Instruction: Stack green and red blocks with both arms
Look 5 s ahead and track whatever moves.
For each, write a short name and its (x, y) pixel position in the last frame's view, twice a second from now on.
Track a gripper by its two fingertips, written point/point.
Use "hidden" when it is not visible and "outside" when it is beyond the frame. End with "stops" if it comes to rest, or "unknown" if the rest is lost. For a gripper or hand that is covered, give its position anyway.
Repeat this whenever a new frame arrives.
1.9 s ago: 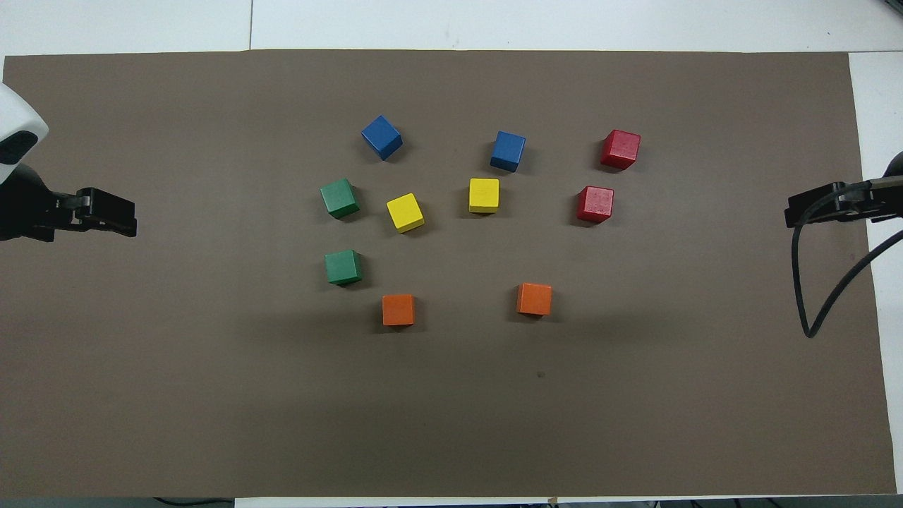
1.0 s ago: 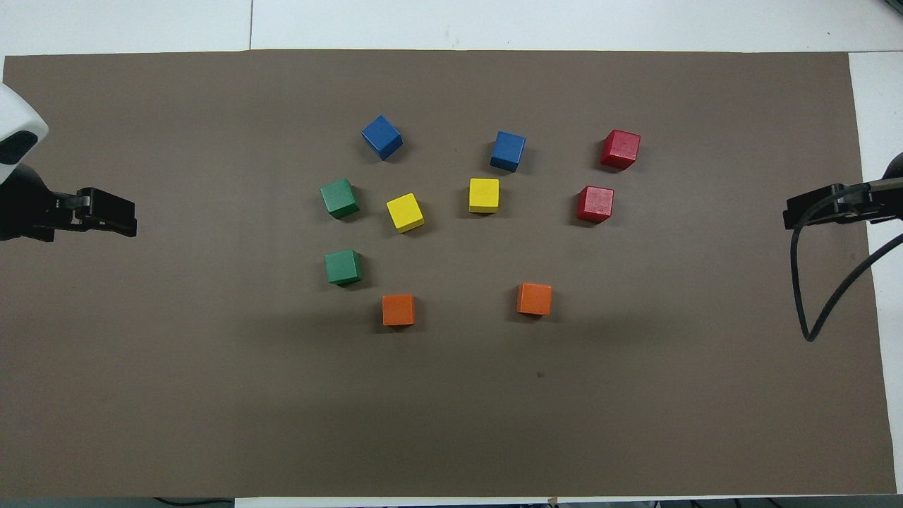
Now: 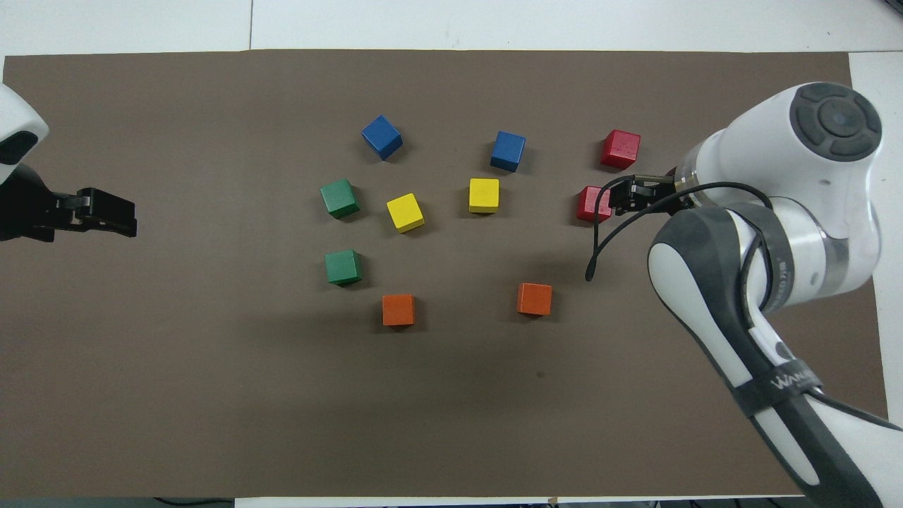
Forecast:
red block: (595, 205) (595, 205) (595, 205) (595, 205) (595, 205) (623, 197) (716, 184) (728, 189) (719, 189) hidden hidden
green block: (343, 267) (343, 267) (343, 267) (343, 267) (343, 267) (342, 267) (341, 269) (292, 259) (208, 244) (184, 239) (185, 238)
robot's left gripper: (126, 226)/(48, 232) (123, 226)/(44, 232) (135, 219)/(59, 226) (286, 234)/(229, 247) (337, 237)/(288, 254) (359, 247)/(311, 262) (357, 258)/(325, 268) (251, 240)/(221, 244) (197, 237)/(167, 239) (199, 233)/(171, 235) (205, 231)/(156, 232)
robot's right gripper: (680, 219)/(622, 210) (649, 211)/(598, 199) (626, 211)/(577, 200) (618, 213)/(571, 201) (606, 212)/(580, 205) (628, 201)/(600, 194) (752, 178)/(719, 177) (732, 195)/(703, 194) (727, 192)/(698, 191) (722, 176)/(670, 175) (676, 160)/(624, 153)

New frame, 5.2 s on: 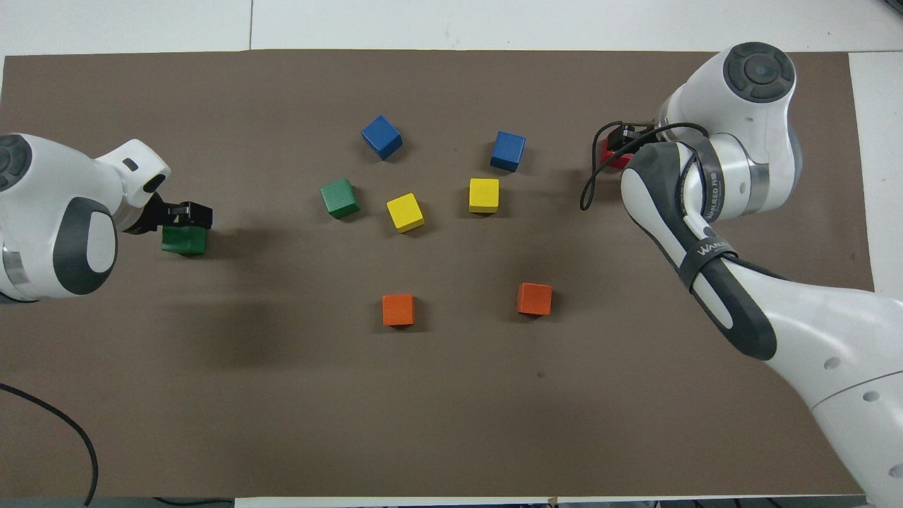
red block: (621, 148) (621, 148) hidden hidden hidden hidden hidden (739, 171) (731, 174) stops
green block: (339, 198) (339, 198) (339, 198) (339, 198) (339, 200) (324, 193) (247, 193) (150, 219) (152, 223) (160, 227) (161, 227)
robot's left gripper: (203, 220)/(153, 223) (306, 168)/(254, 187) (339, 171)/(294, 193) (349, 176)/(306, 199) (357, 185)/(316, 207) (341, 186)/(316, 199) (208, 197)/(173, 202) (163, 219)/(130, 219) (172, 223)/(141, 223) stops
robot's right gripper: (671, 160)/(620, 153) (659, 146)/(610, 135) (644, 137)/(596, 121) (647, 139)/(600, 124) (642, 151)/(596, 137) (630, 154)/(604, 146) (698, 149)/(667, 148) (753, 172)/(721, 169) (742, 174)/(712, 169) (738, 174)/(709, 169) (749, 180)/(699, 171)

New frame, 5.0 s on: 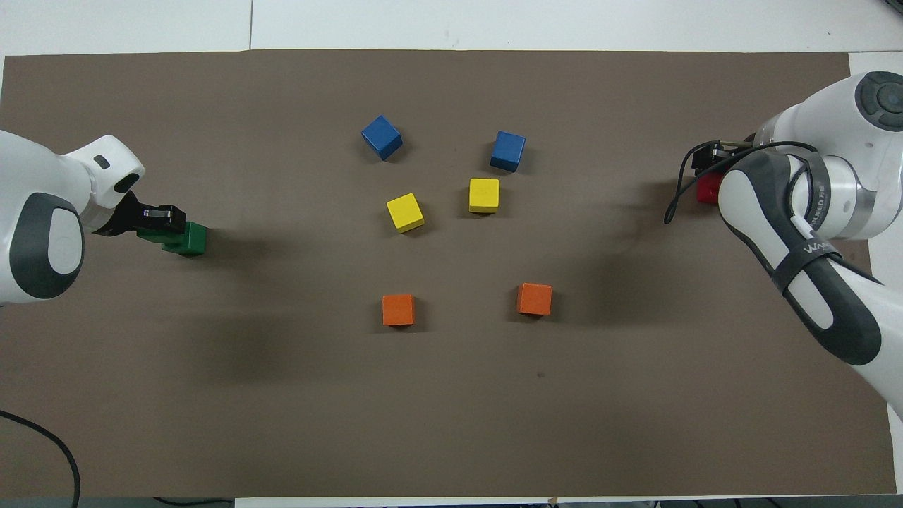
robot's left gripper: (177, 225)/(147, 225) (180, 228)/(150, 229) (192, 231)/(145, 230) (175, 226)/(121, 225) (94, 228)/(22, 224) (82, 233)/(6, 229) (111, 221)/(37, 217) (100, 231)/(25, 230) (96, 232)/(20, 232) (98, 226)/(18, 223) (105, 226)/(25, 222)
robot's right gripper: (749, 180)/(698, 171) (767, 166)/(712, 158) (830, 176)/(759, 168) (850, 219)/(775, 219) (853, 221)/(777, 221) (870, 229)/(790, 229) (877, 232)/(798, 231) stops

